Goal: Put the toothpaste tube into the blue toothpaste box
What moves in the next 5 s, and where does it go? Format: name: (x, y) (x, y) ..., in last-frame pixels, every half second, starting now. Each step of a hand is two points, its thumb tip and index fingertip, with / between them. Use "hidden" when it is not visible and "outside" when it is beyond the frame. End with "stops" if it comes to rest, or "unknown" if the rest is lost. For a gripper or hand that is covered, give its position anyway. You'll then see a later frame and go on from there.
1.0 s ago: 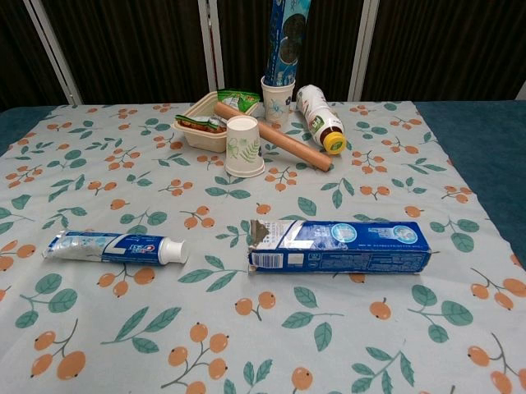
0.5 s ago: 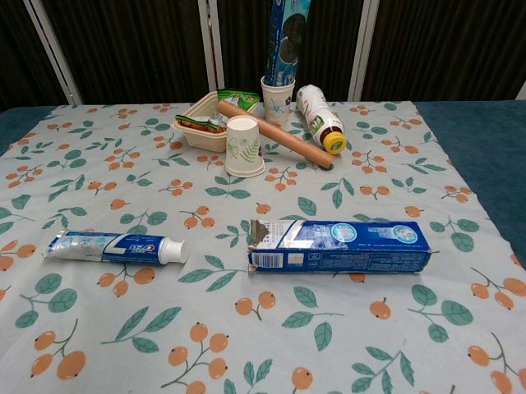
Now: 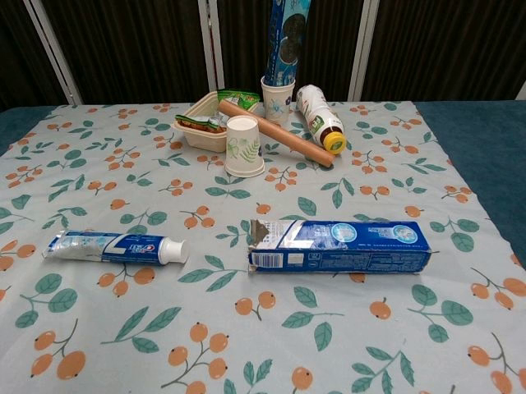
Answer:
blue toothpaste box: (339, 247) (339, 247) (339, 247) (339, 247) (337, 259) (338, 227) (365, 186) (385, 167) (399, 155) (408, 155) (417, 158)
toothpaste tube: (117, 248) (117, 248) (117, 248) (117, 248) (117, 248) (117, 248) (117, 248) (117, 249) (128, 217) (175, 110) (228, 80)
left robot hand: outside outside outside outside outside outside (55, 247)/(86, 202) (80, 259)/(102, 228) (102, 224)/(108, 203) (144, 114)/(152, 91) (194, 80)/(204, 56)
right robot hand: outside outside (395, 257)/(354, 178) (318, 272)/(288, 199) (314, 274)/(297, 223) (312, 241)/(298, 190) (338, 199)/(324, 147) (355, 180)/(342, 127) (367, 167)/(354, 114) (375, 164)/(364, 109) (382, 165)/(370, 108)

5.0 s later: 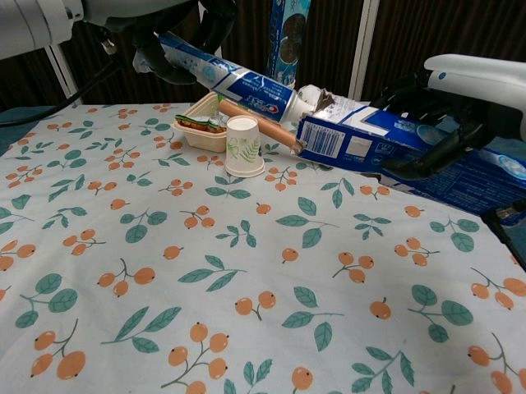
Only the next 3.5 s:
blue toothpaste box: (417, 158) (424, 157) (425, 157) (431, 135) (450, 80) (490, 38) (516, 64) (475, 171)
toothpaste tube: (228, 80) (233, 66) (232, 65) (238, 76) hidden hidden hidden hidden
left robot hand: (194, 80)/(204, 56) (201, 65)/(211, 40) (199, 64)/(209, 37) (204, 75)/(214, 48) outside outside (90, 80)/(103, 0) outside
right robot hand: (382, 165)/(370, 108) (387, 161)/(377, 106) (388, 160)/(378, 104) (398, 132)/(396, 81) (427, 62)/(442, 23) outside outside (422, 222)/(422, 163)

